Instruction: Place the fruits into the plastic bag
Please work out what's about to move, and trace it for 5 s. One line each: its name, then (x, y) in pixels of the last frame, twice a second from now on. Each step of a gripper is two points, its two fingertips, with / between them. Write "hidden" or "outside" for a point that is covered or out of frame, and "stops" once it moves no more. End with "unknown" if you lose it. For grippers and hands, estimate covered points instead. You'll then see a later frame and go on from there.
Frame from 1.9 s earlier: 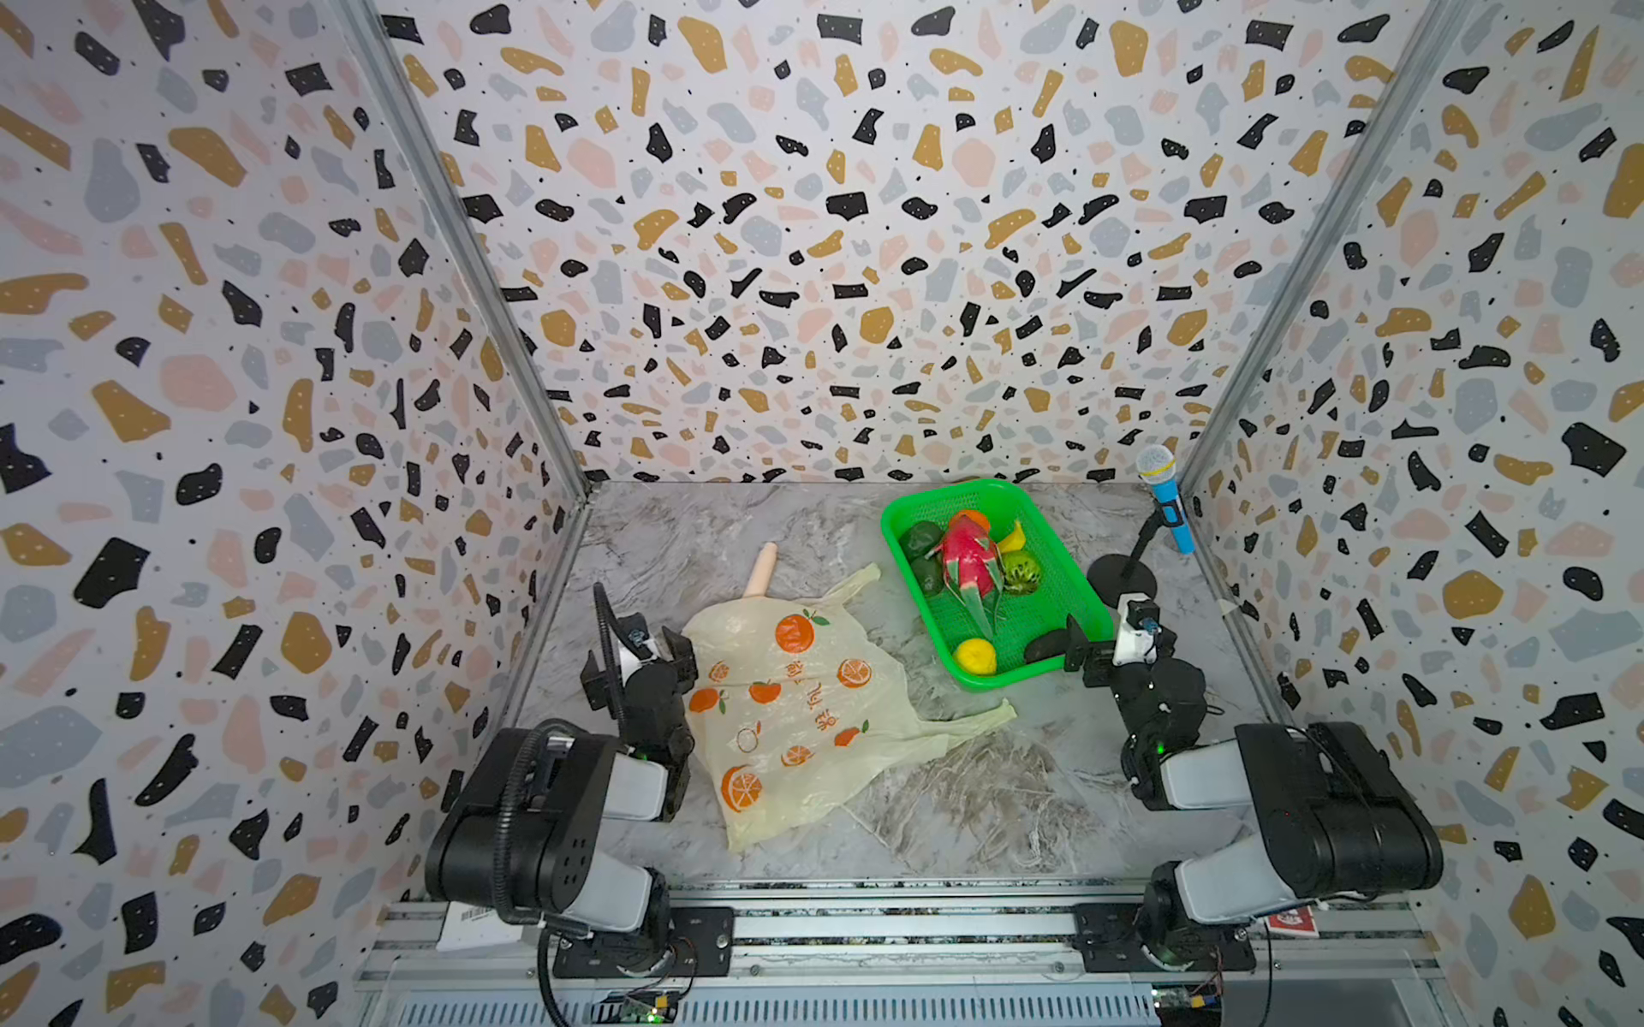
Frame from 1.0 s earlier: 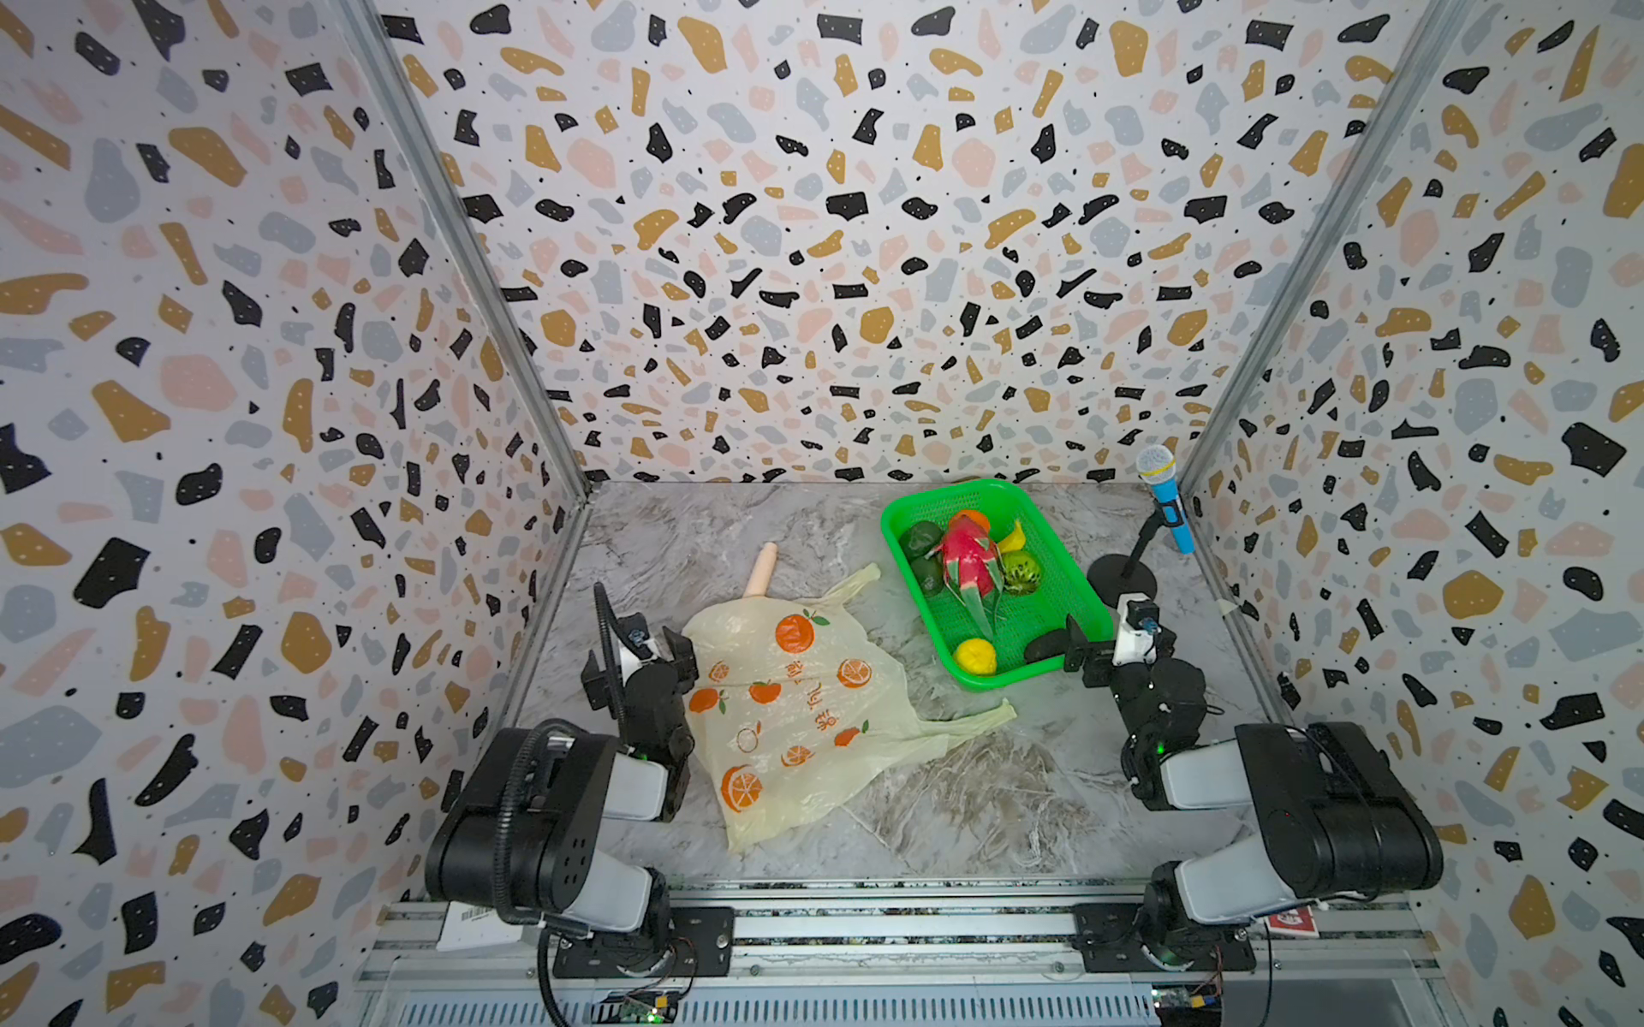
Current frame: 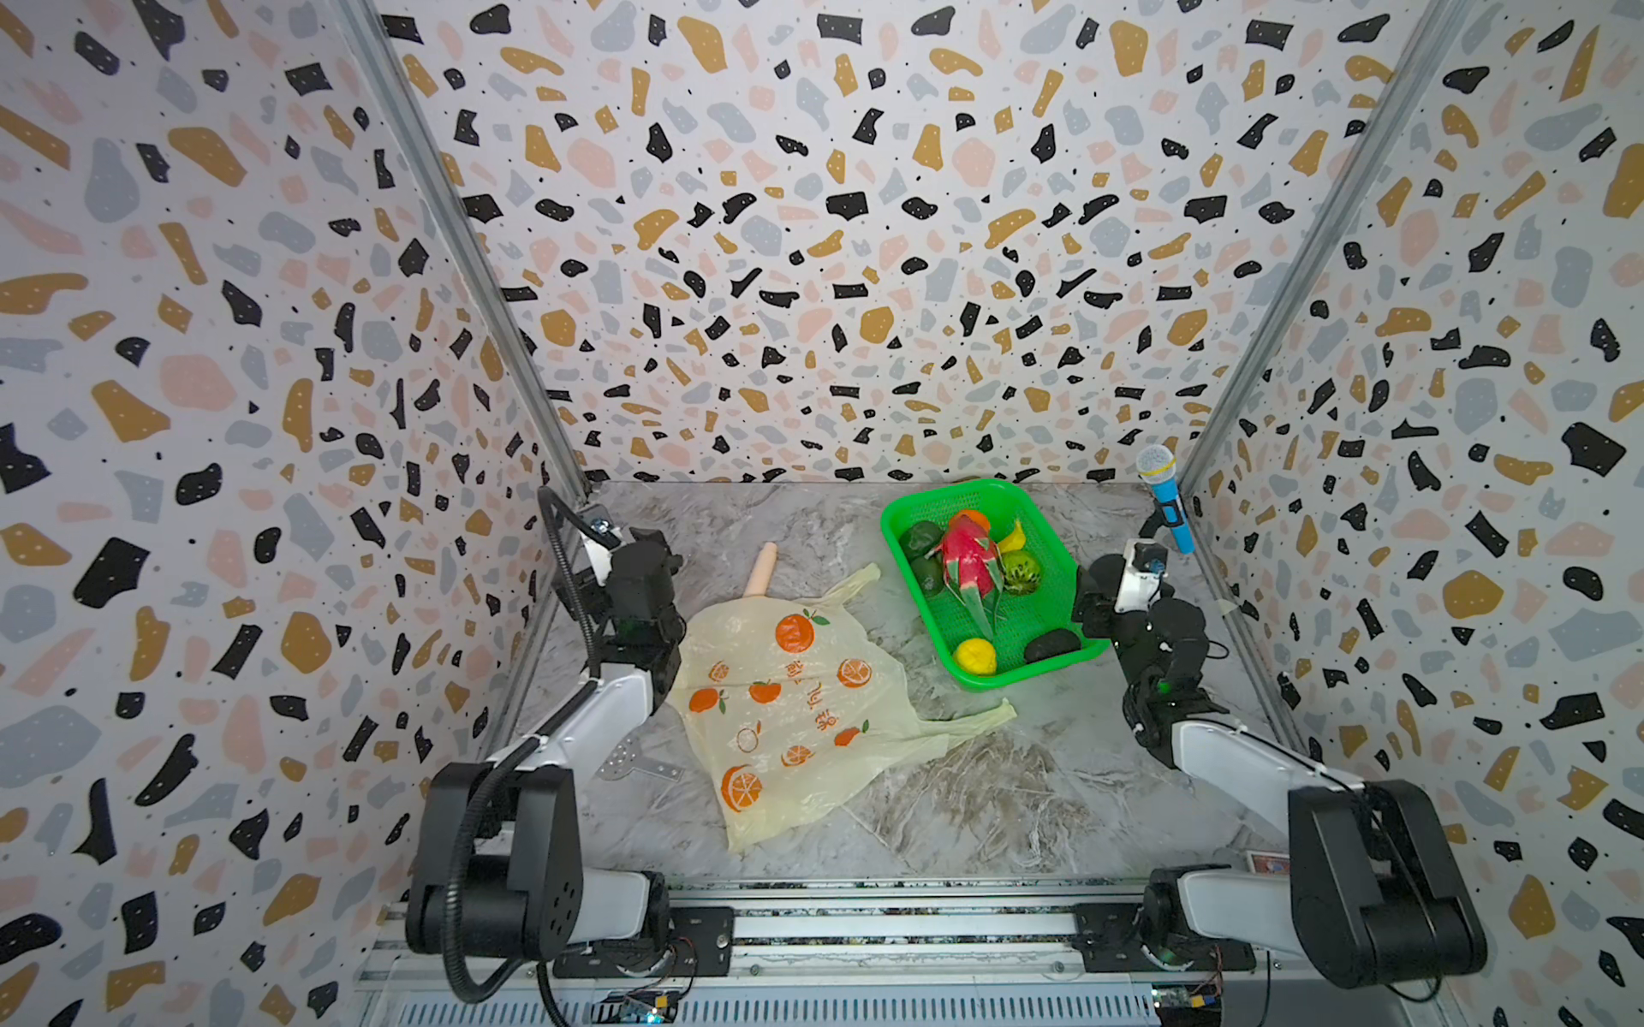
plastic bag with orange print: (807, 709) (807, 709) (807, 709) (807, 709) (813, 695) (814, 673) (817, 660) (817, 660) (808, 656) (818, 657) (831, 664)
left gripper: (616, 544)/(673, 549) (702, 636)/(729, 626) (728, 680)/(748, 666) (735, 695)/(754, 679) (772, 660)/(778, 675) (837, 650)/(825, 701) (858, 680)/(837, 732) (868, 691)/(853, 742) (851, 689)/(841, 730) (836, 678)/(829, 720) (832, 667)/(826, 715)
right gripper: (1081, 575)/(1146, 575) (893, 614)/(925, 639) (843, 637)/(867, 662) (837, 643)/(860, 664) (845, 626)/(866, 648) (830, 616)/(853, 639) (827, 601)/(850, 629) (827, 608)/(850, 639) (825, 608)/(847, 638) (863, 610)/(882, 635) (877, 623)/(897, 645)

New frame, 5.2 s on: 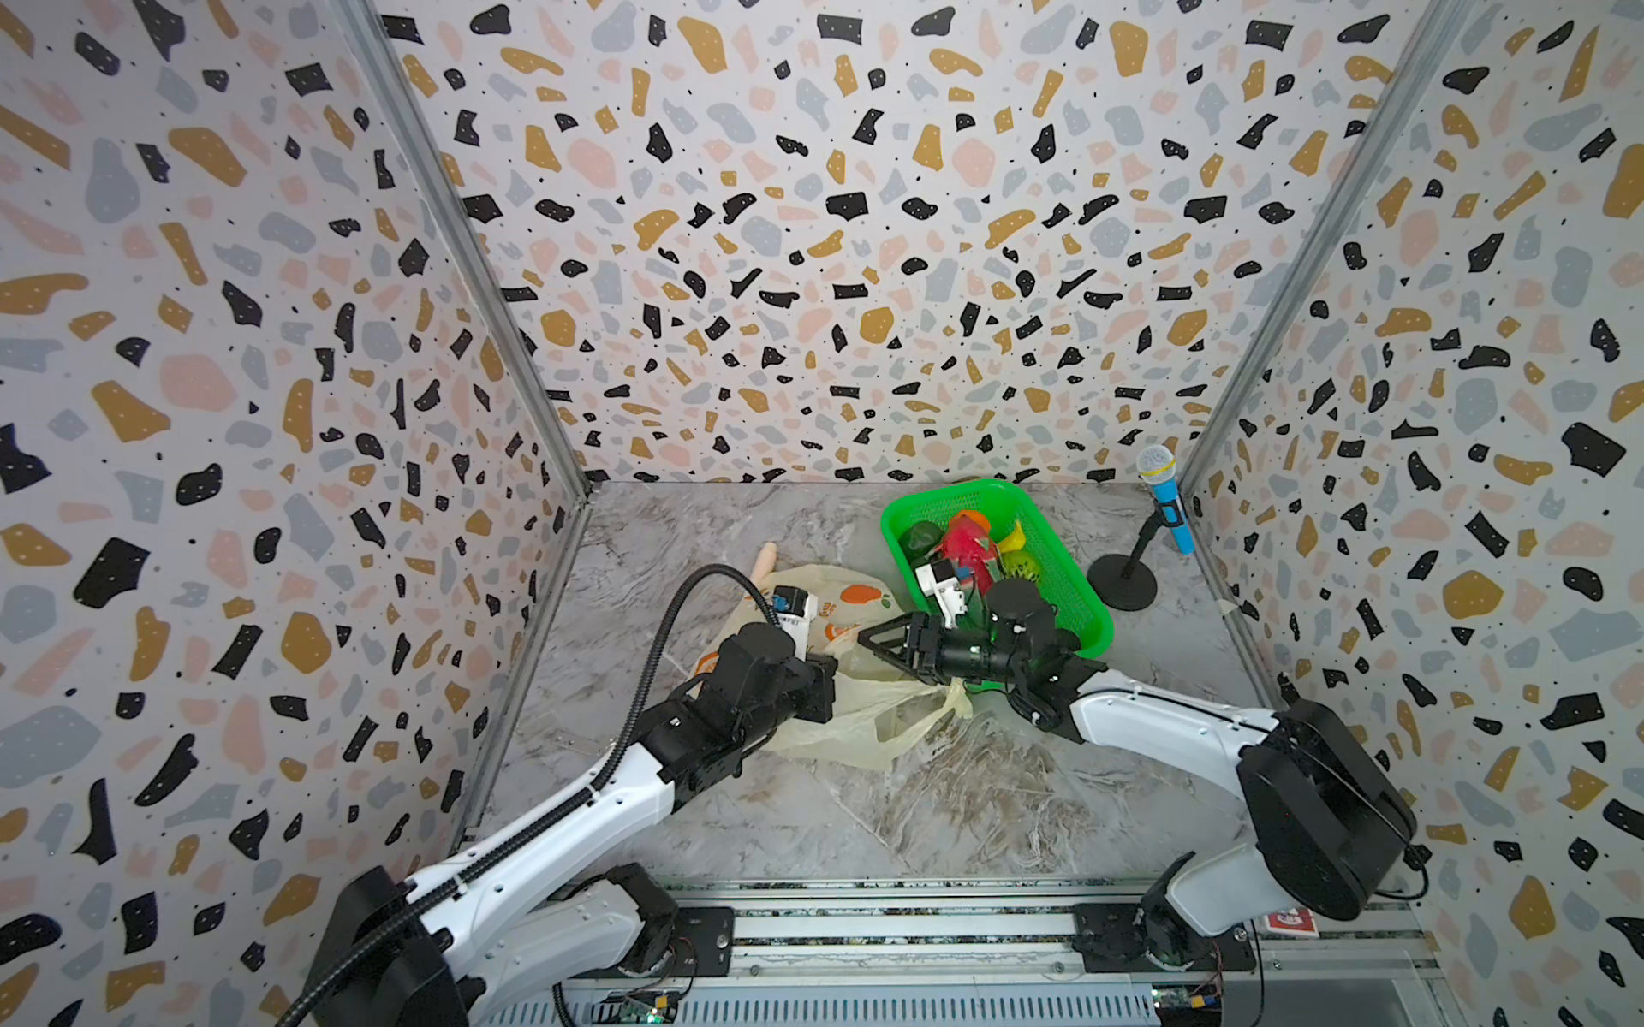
plastic bag with orange print: (832, 668) (832, 670) (825, 674) (826, 677) (835, 675) (855, 647) (859, 632) (855, 649) (854, 643) (840, 622) (840, 629)
left gripper: (835, 665)/(827, 714) (831, 674)/(819, 727) (845, 689)/(822, 740) (837, 680)/(822, 721) (828, 660)/(819, 690) (834, 638)/(824, 658) (838, 637)/(829, 651) (834, 636)/(826, 648) (820, 618)/(815, 631) (794, 604)/(788, 616) (791, 606)/(786, 619)
right gripper: (860, 634)/(881, 655) (856, 619)/(875, 638) (846, 621)/(864, 641) (836, 617)/(854, 638) (828, 596)/(847, 617) (868, 563)/(892, 590) (917, 583)/(944, 609) (918, 606)/(941, 624) (938, 638)/(964, 659) (1013, 550)/(1036, 584) (951, 626)/(983, 641)

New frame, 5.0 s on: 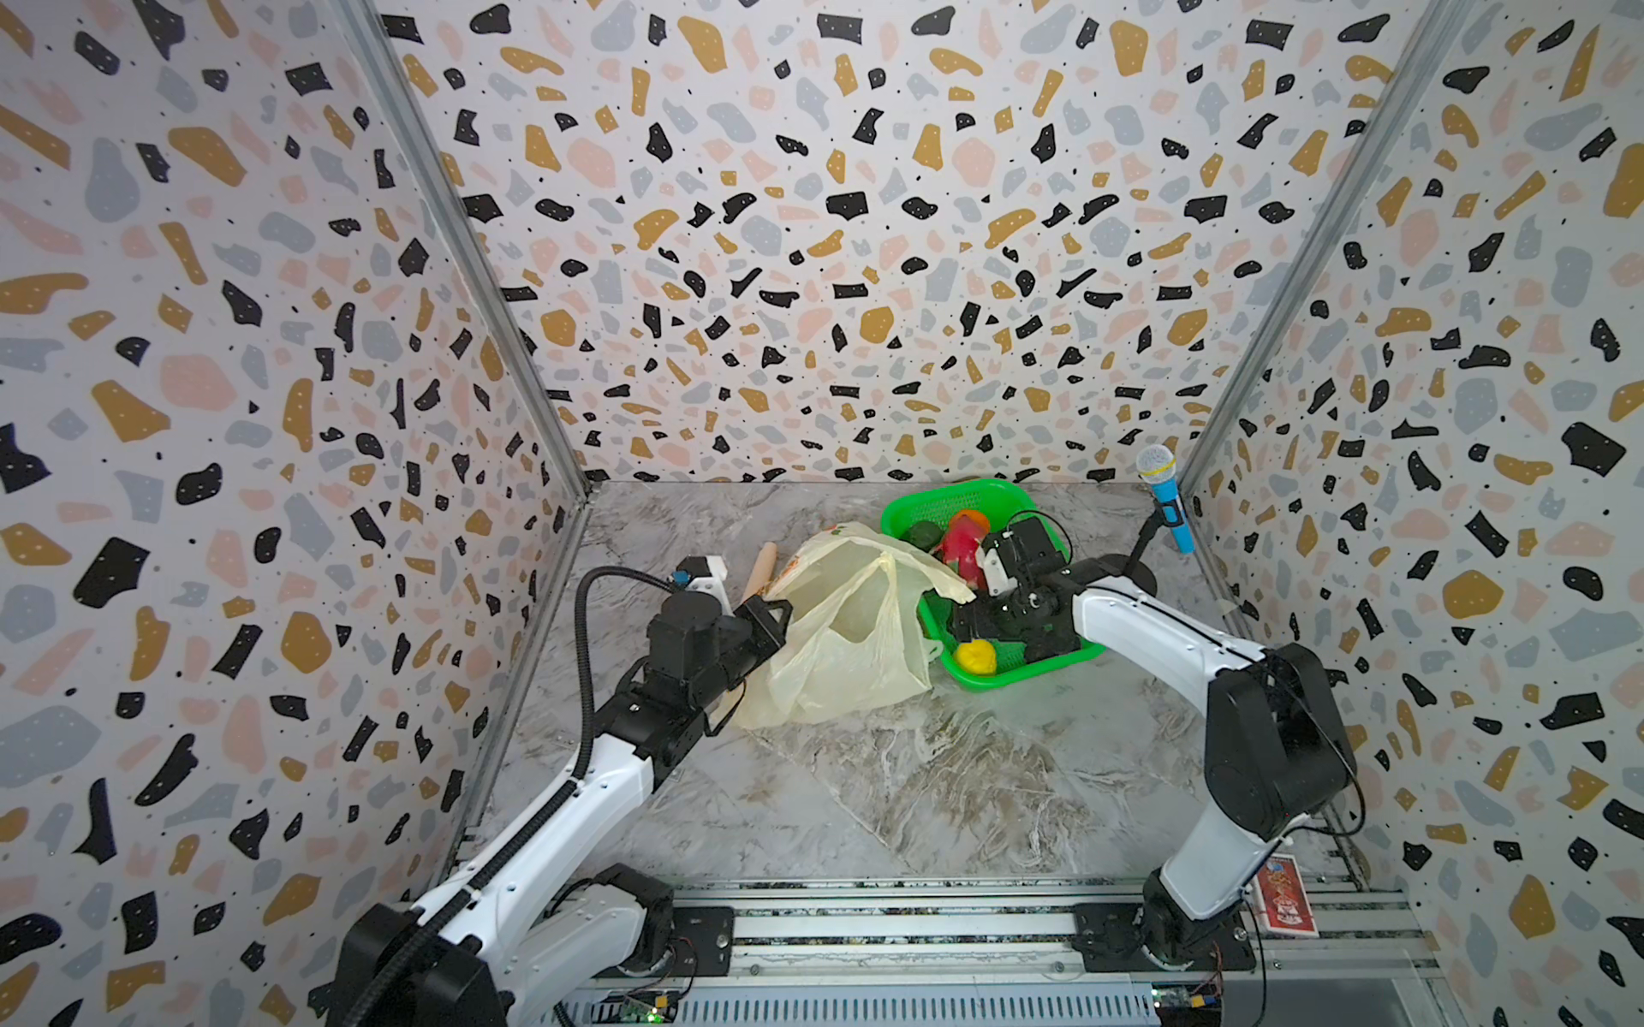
yellow lemon: (976, 655) (979, 658) (982, 660) (987, 628) (951, 561) (834, 621) (838, 641) (837, 629) stops
right gripper: (950, 624)/(981, 639) (957, 651)/(1001, 656) (958, 655)/(1004, 660) (972, 621)/(1004, 635) (944, 541)/(961, 586) (821, 604)/(850, 643) (824, 616)/(852, 649) (823, 566)/(843, 595) (854, 585)/(881, 615) (905, 633)/(940, 669) (879, 640)/(913, 666)

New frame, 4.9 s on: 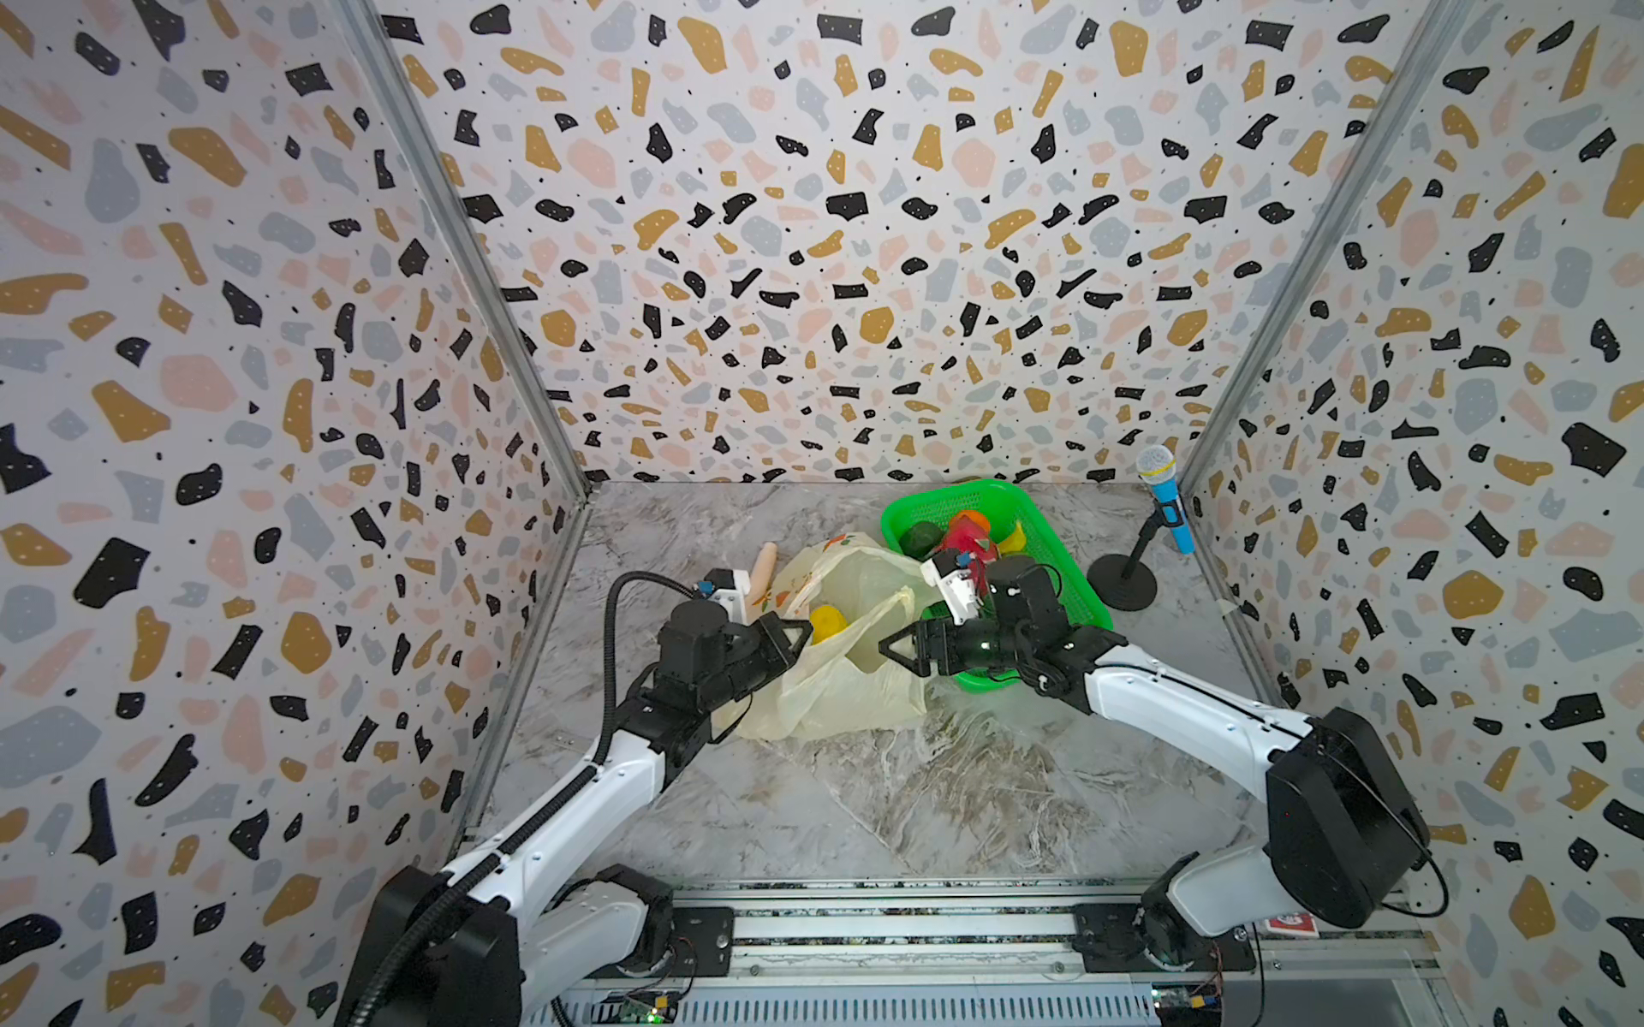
dark avocado: hidden hidden hidden (1051, 647) (1051, 647) (1049, 647) (1040, 650) (1028, 646) (1015, 643) (995, 598) (877, 555)
right gripper: (879, 644)/(917, 673) (882, 639)/(907, 661) (893, 695)/(925, 724) (914, 716)/(950, 755) (976, 598)/(1002, 655) (993, 596)/(1025, 621) (1004, 639)/(1048, 655) (1000, 635)/(1039, 651) (996, 631)/(1029, 646) (979, 581)/(1007, 604) (862, 524)/(885, 565)

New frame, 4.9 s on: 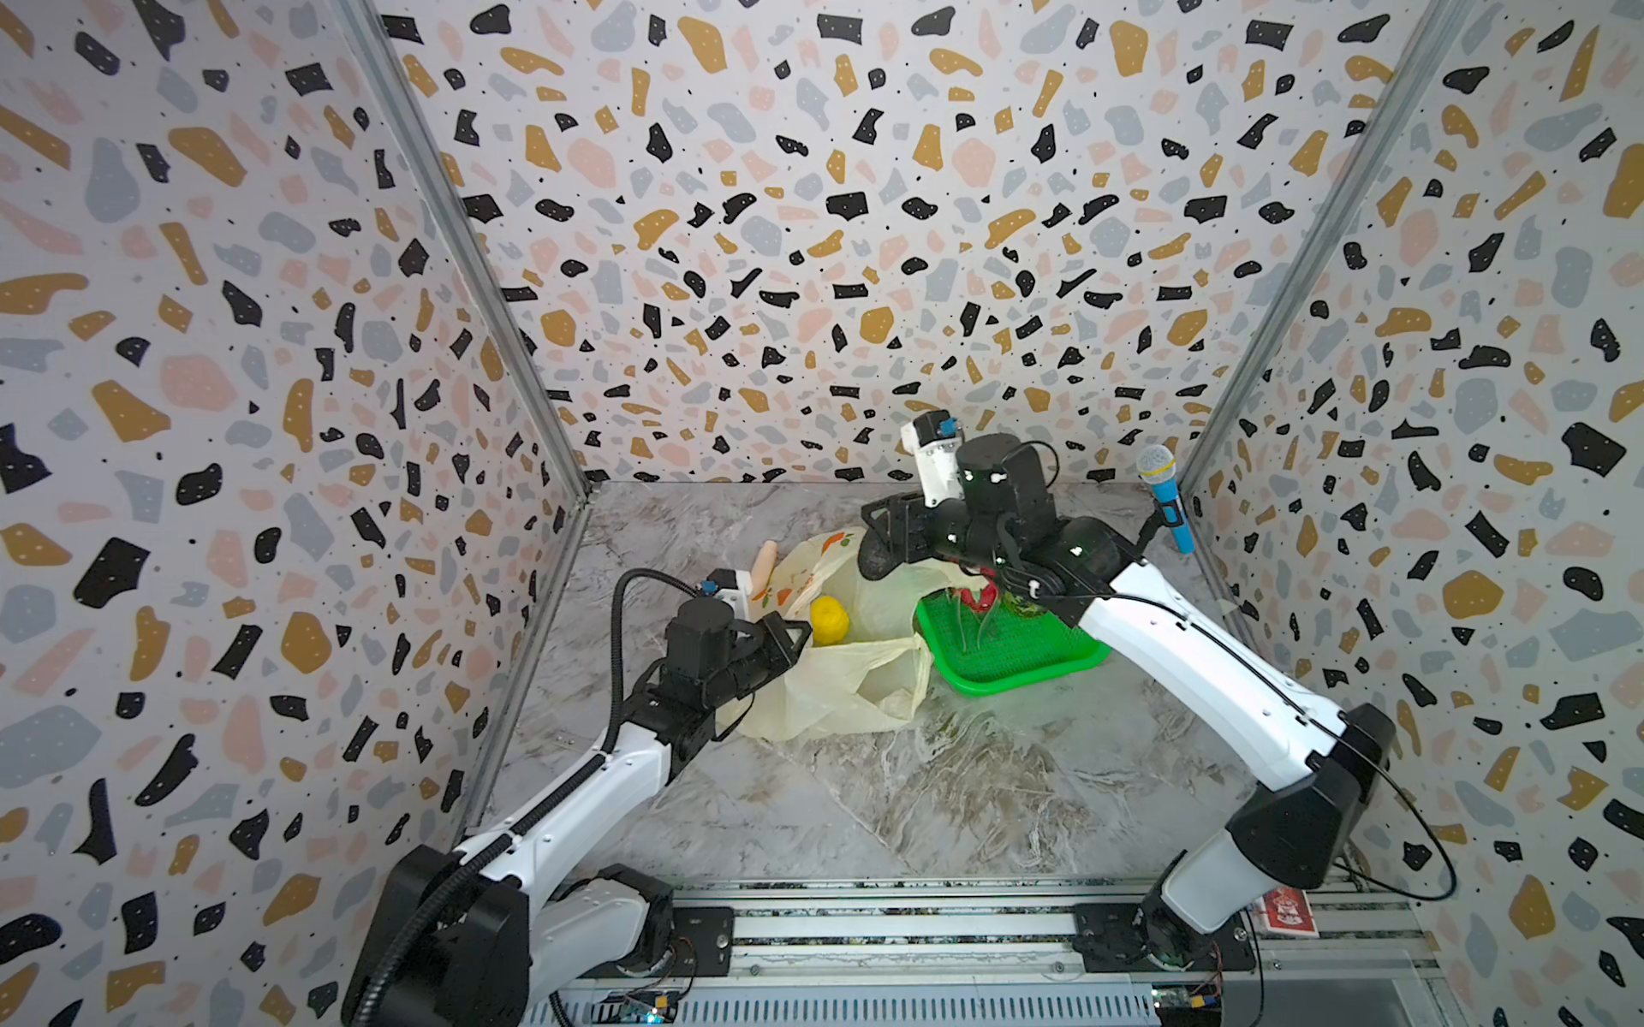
dark avocado: (881, 549) (850, 591) hidden (843, 634) stops
bumpy green fruit: (1022, 593) hidden hidden hidden (1025, 593) (1026, 595) (1026, 590) (998, 566) (954, 535) (871, 565) (830, 605)
right gripper: (866, 519)/(889, 560) (835, 562)/(860, 598) (817, 555)/(839, 587) (872, 540)/(911, 588) (979, 560)/(1022, 612) (1027, 572)/(1061, 629) (1024, 567)/(1047, 623) (990, 554)/(1012, 601) (936, 537)/(961, 575) (850, 575)/(879, 603) (814, 594)/(834, 629)

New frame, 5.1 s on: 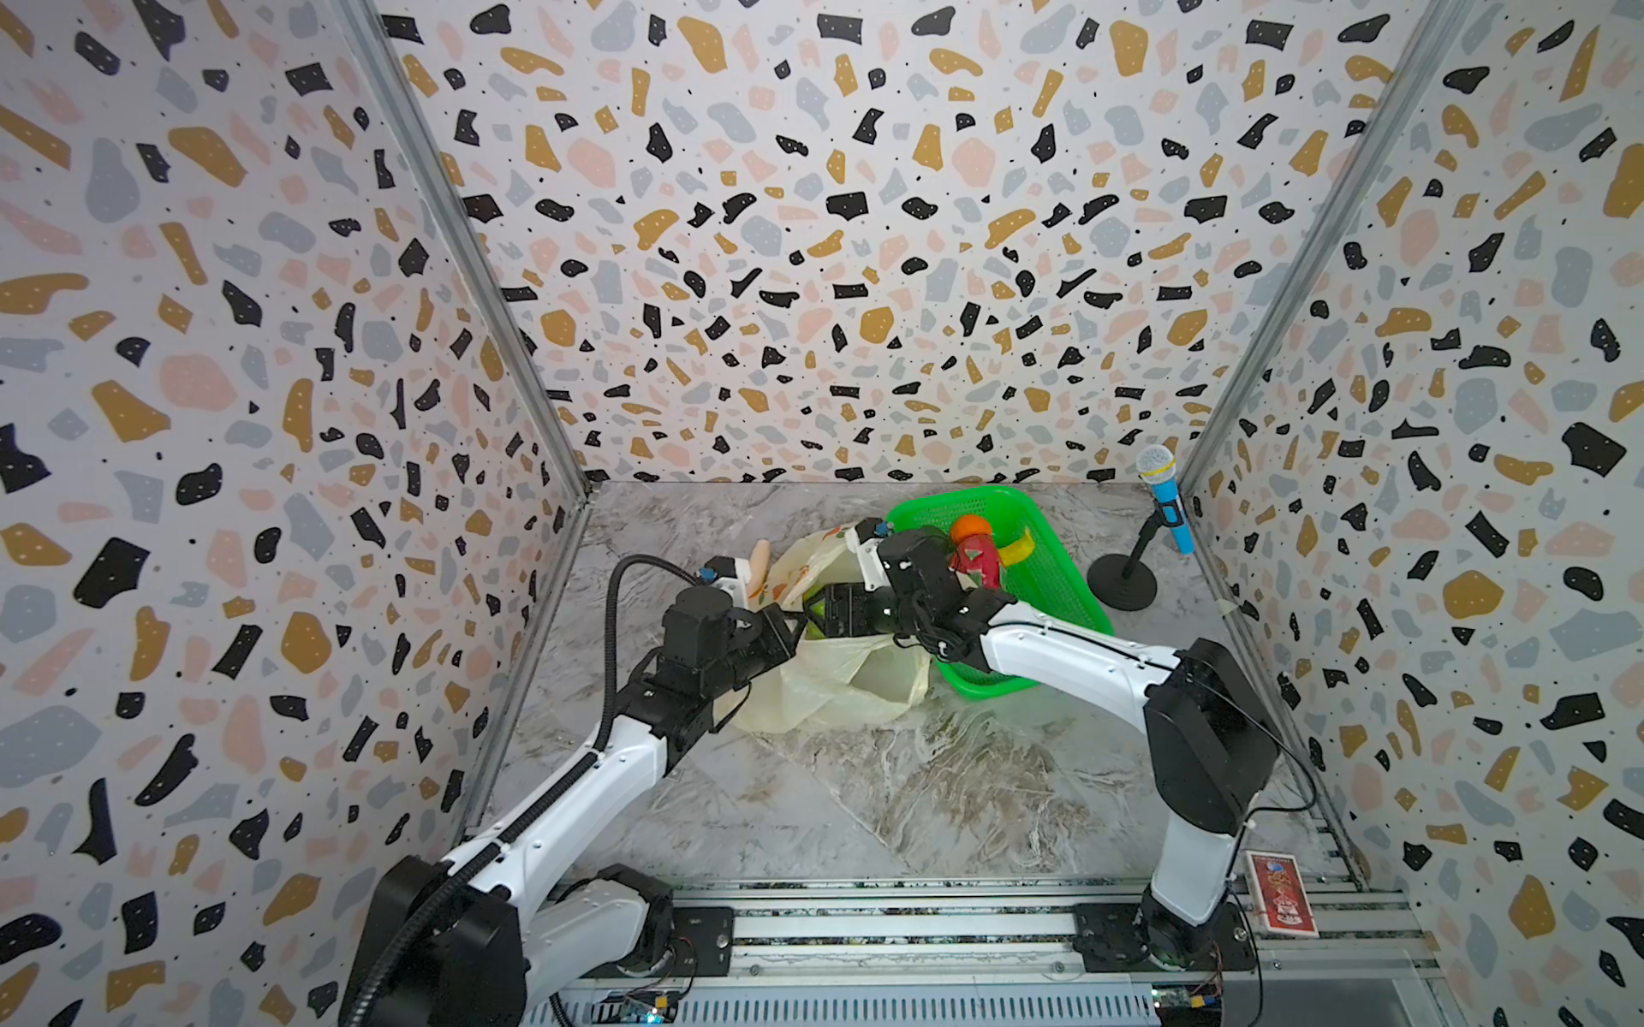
red dragon fruit: (976, 575) hidden (976, 575) (976, 578) (978, 584) (990, 601) (1004, 579) (1020, 529) (902, 478) (879, 606) (863, 614)
yellow banana: (1012, 547) (1012, 547) (1012, 547) hidden hidden (984, 560) (989, 567) (997, 580) (997, 580) hidden (997, 580)
right gripper: (807, 598)/(825, 634) (819, 608)/(850, 644) (1007, 498)/(1030, 544) (984, 524)/(1006, 561) (968, 548)/(989, 578) (977, 564)/(1004, 592) (987, 549)/(1012, 579) (997, 513)/(1017, 547) (873, 488)/(912, 531) (853, 621)/(889, 655) (840, 621)/(873, 655)

